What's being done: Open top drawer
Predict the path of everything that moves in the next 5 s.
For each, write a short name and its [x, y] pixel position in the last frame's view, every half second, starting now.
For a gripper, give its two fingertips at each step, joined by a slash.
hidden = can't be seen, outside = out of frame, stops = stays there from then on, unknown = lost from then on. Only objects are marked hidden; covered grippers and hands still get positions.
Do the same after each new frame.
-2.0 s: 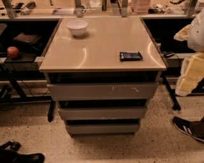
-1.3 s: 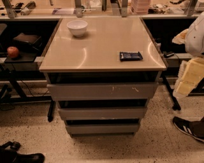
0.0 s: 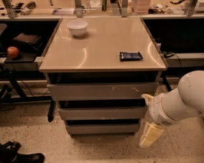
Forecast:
robot gripper: [142, 96]/[142, 146] [145, 80]/[137, 128] [146, 70]/[135, 117] [145, 68]/[133, 115] [142, 69]/[128, 115] [138, 70]/[123, 115] [140, 69]/[123, 112] [140, 68]/[123, 111] [139, 66]/[124, 108] [138, 67]/[125, 106] [135, 71]/[123, 110]

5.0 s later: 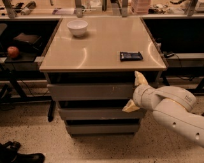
robot gripper: [135, 71]/[123, 110] [130, 77]/[117, 115] [124, 77]/[113, 111] [122, 72]/[111, 104] [120, 72]/[110, 100] [118, 74]/[111, 96] [117, 76]/[111, 95] [116, 80]/[112, 95] [116, 83]/[113, 94] [117, 85]/[114, 96] [117, 86]/[114, 96]

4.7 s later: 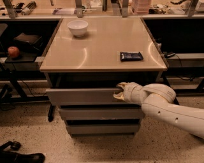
robot gripper: [117, 85]/[114, 96] [117, 86]/[114, 96] [117, 87]/[114, 97] [117, 87]/[114, 97] [116, 86]/[113, 96] [117, 88]/[114, 98] [117, 88]/[115, 98] [117, 89]/[115, 98] [118, 89]/[115, 99] [118, 90]/[116, 100] [119, 91]/[117, 100]

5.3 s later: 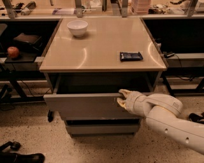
robot gripper: [119, 91]/[117, 99] [119, 91]/[117, 99] [119, 91]/[117, 99] [119, 93]/[118, 99] [117, 99]/[116, 103] [115, 106]/[114, 109] [115, 106]/[114, 109] [115, 102]/[113, 112] [118, 92]/[111, 123] [119, 85]/[109, 129] [116, 84]/[110, 126]

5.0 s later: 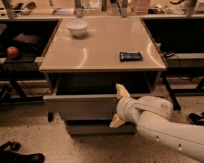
gray drawer: [103, 94] [103, 94] [103, 94] [103, 94] [103, 94] [103, 95] [103, 96] [103, 96] [103, 96] [103, 97] [103, 98]
robot gripper: [116, 84]/[110, 126] [117, 84]/[109, 124] [114, 83]/[106, 118] [114, 84]/[106, 115] [113, 85]/[107, 108] [111, 91]/[107, 109] [109, 96]/[106, 111] [110, 97]/[108, 111] [111, 98]/[109, 111] [112, 99]/[110, 112] [113, 101]/[111, 113]

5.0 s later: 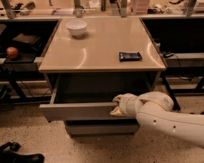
gray drawer: [103, 98] [103, 98] [104, 98] [104, 99] [104, 102] [104, 102] [104, 103] [104, 104] stops
robot gripper: [113, 101]/[111, 113] [114, 100]/[111, 113] [115, 101]/[113, 113] [118, 103]/[116, 114] [119, 107]/[116, 117] [119, 107]/[117, 118] [120, 110]/[117, 120] [120, 112]/[117, 123] [120, 114]/[117, 124] stops

